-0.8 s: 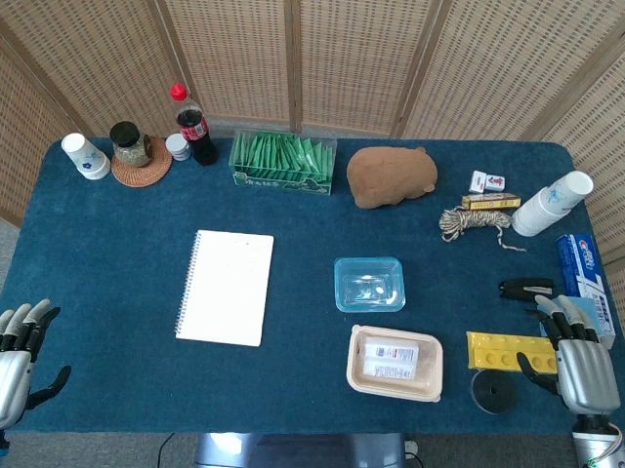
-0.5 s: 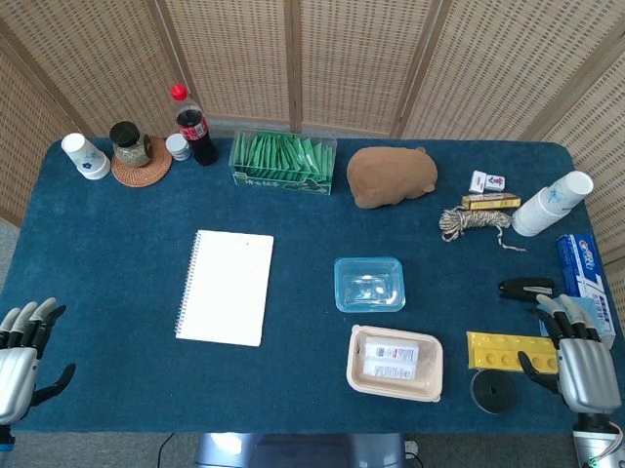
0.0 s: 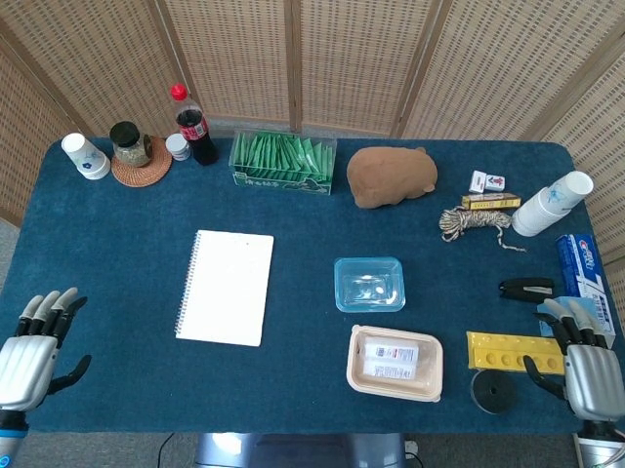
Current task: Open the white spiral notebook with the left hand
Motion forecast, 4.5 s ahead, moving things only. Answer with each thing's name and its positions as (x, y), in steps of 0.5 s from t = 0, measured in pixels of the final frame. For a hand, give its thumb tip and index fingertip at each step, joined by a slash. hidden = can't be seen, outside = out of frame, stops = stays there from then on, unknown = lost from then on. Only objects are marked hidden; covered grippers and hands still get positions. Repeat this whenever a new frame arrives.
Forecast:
white spiral notebook: (226, 288) (226, 288) (226, 288) (226, 288) (226, 288) (226, 287) (223, 281) (217, 267) (193, 262) (180, 268)
left robot hand: (89, 357)/(86, 298) (171, 354)/(188, 300) (207, 353)/(229, 304) (238, 352)/(262, 307) (247, 350)/(267, 306) (249, 346)/(267, 301) (247, 337)/(263, 292) (227, 316)/(240, 270) (151, 302)/(145, 257) (87, 325)/(78, 280)
right robot hand: (526, 357)/(536, 314) (536, 359)/(547, 316) (548, 363)/(560, 321) (561, 367)/(575, 325) (575, 370)/(592, 329) (584, 375)/(603, 333) (592, 377)/(613, 336) (597, 376)/(619, 336) (597, 372)/(619, 333) (578, 364)/(596, 322)

